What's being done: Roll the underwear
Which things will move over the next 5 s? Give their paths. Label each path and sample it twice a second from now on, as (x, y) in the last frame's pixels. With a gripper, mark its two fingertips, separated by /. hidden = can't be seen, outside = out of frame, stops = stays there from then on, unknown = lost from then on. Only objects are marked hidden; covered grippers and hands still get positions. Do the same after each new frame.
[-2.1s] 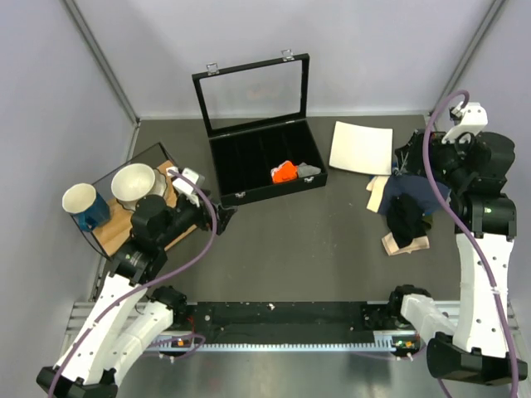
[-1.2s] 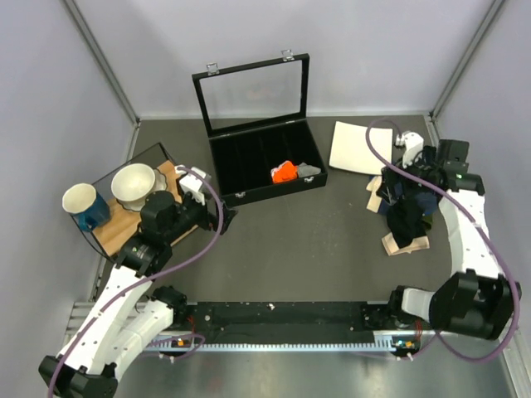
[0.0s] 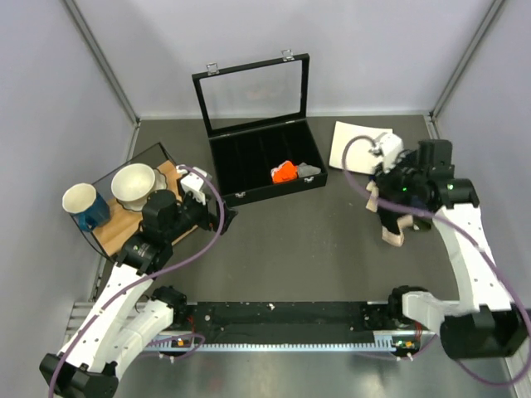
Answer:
black underwear with beige waistband: (396, 215) (318, 225) (323, 249) (323, 249) (323, 248) (324, 246) (332, 243) (336, 242) (336, 242) (326, 248) (316, 255)
robot's left gripper: (212, 197)/(236, 210) (218, 201)/(240, 215) (238, 216)/(252, 229) (227, 213)/(245, 224) (226, 213)/(244, 223) (226, 213)/(244, 224) (240, 221)/(253, 231) (288, 254)/(302, 262) (303, 255)/(316, 259) (296, 263)/(296, 263) (286, 270)/(286, 270)
robot's right gripper: (379, 185)/(379, 184) (327, 190)/(327, 190) (340, 224)/(349, 211) (321, 286)/(313, 271) (319, 287)/(314, 279) (315, 272)/(315, 272) (367, 226)/(373, 216) (372, 226)/(383, 214) (366, 231)/(376, 220) (365, 234)/(374, 223) (346, 238)/(354, 230)

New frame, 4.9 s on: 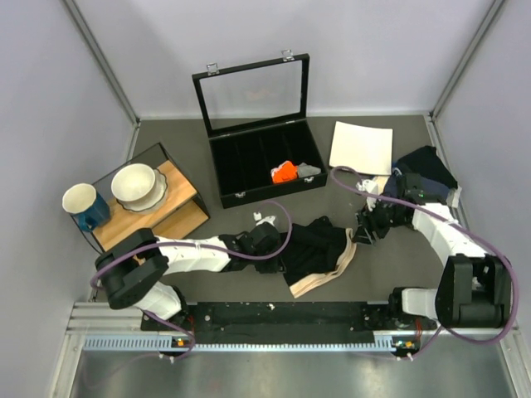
black underwear with beige waistband: (316, 255) (316, 255) (319, 246) (332, 246) (334, 247) (335, 245) (335, 245) (335, 245) (334, 241) (330, 221) (326, 221)
robot's left gripper: (284, 270)/(284, 270) (288, 271)/(288, 271) (292, 278)/(292, 278) (322, 290)/(324, 291) (293, 233)/(299, 236) (309, 213)/(316, 216) (309, 206)/(317, 210) (311, 211)/(313, 212) (306, 203)/(306, 203) (295, 182)/(295, 182) (285, 191)/(285, 191)
robot's right gripper: (352, 240)/(359, 231) (342, 231)/(352, 225) (347, 204)/(347, 204) (357, 203)/(357, 203) (363, 204)/(364, 204) (361, 199)/(361, 199) (359, 199)/(359, 199) (359, 201)/(359, 201) (357, 199)/(357, 199) (352, 176)/(352, 176) (348, 195)/(349, 194)

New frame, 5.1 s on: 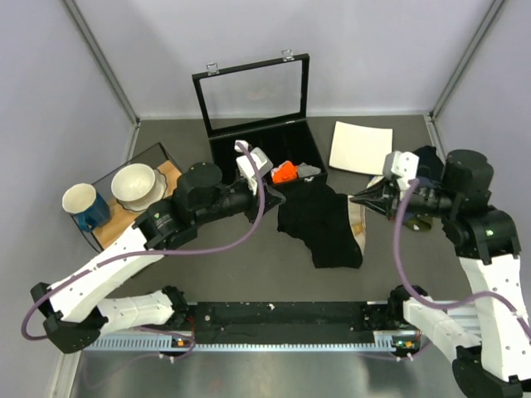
black underwear with beige waistband: (324, 222) (317, 235) (314, 228) (305, 220) (304, 221) (304, 221) (304, 222) (303, 224) (315, 241) stops
robot's left gripper: (285, 197)/(285, 197) (282, 193)/(282, 193) (282, 185)/(282, 185) (276, 167)/(276, 167) (255, 166)/(267, 171) (275, 239)/(282, 247) (295, 252)/(303, 258) (295, 273)/(298, 275) (288, 285)/(293, 289) (250, 214)/(271, 227) (259, 226)/(276, 233)
robot's right gripper: (350, 196)/(350, 195) (346, 179)/(346, 179) (330, 184)/(331, 183) (326, 175)/(326, 174) (332, 191)/(343, 172) (349, 260)/(344, 236) (343, 251)/(340, 239) (346, 250)/(346, 249) (358, 275)/(357, 274) (356, 273)/(351, 255) (327, 216)/(330, 207)

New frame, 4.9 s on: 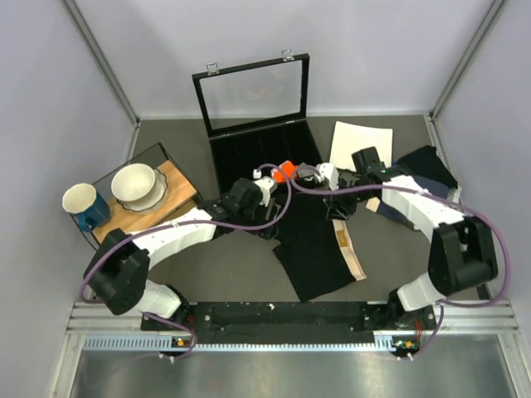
black underwear with beige waistband: (317, 245) (317, 245) (315, 246) (307, 253) stops
robot's left gripper: (258, 224)/(276, 232) (266, 233)/(279, 236) (277, 240)/(277, 240) (264, 260)/(264, 260) (241, 221)/(260, 226) (235, 215)/(250, 226) (231, 217)/(246, 227) (238, 220)/(253, 228) (248, 215)/(259, 221) (246, 211)/(255, 216) (253, 219)/(253, 219)
robot's right gripper: (327, 217)/(330, 208) (328, 223)/(332, 216) (333, 232)/(335, 224) (332, 253)/(332, 241) (317, 220)/(315, 200) (308, 209)/(302, 191) (304, 204)/(300, 194) (303, 203)/(303, 203) stops

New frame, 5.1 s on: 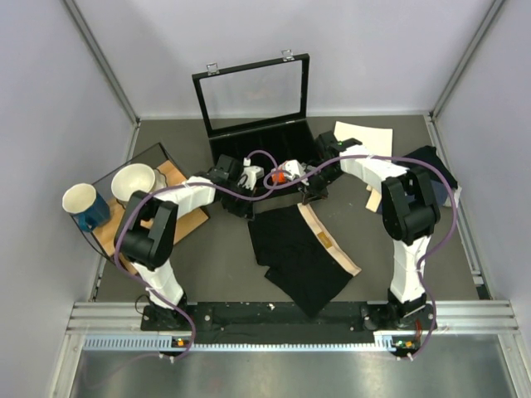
black underwear with beige waistband: (304, 255) (299, 246) (299, 240) (302, 247) (306, 254) (307, 257) stops
robot's left gripper: (253, 218)/(253, 218) (253, 202)/(253, 202) (256, 196)/(256, 196) (265, 217)/(265, 217) (280, 248)/(280, 248) (294, 265)/(294, 265) (297, 276)/(297, 276) (291, 277)/(296, 280) (279, 248)/(284, 250) (272, 253)/(275, 253) (264, 237)/(269, 238)
robot's right gripper: (302, 204)/(302, 204) (303, 190)/(303, 190) (314, 186)/(314, 186) (323, 203)/(323, 203) (337, 227)/(336, 226) (345, 244)/(345, 244) (348, 253)/(348, 252) (352, 264)/(349, 257) (341, 254)/(340, 252) (340, 261)/(340, 259) (337, 253)/(336, 248)

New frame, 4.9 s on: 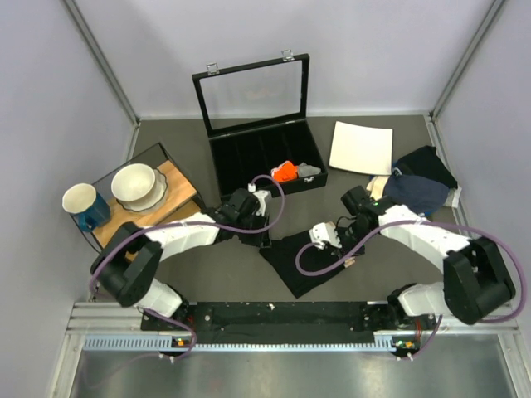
robot's left gripper: (265, 243)/(270, 244) (258, 223)/(273, 236) (281, 270)/(286, 295) (289, 281)/(293, 305) (302, 280)/(306, 298) (300, 279)/(304, 295) (301, 280)/(305, 298) (303, 286)/(304, 293) (300, 289)/(300, 289) (296, 278)/(296, 278) (288, 263)/(288, 263)
robot's right gripper: (339, 258)/(338, 255) (344, 269)/(334, 249) (346, 271)/(336, 255) (342, 266)/(335, 248) (341, 266)/(335, 249) (344, 271)/(337, 254) (348, 269)/(341, 255) (344, 262)/(341, 256) stops

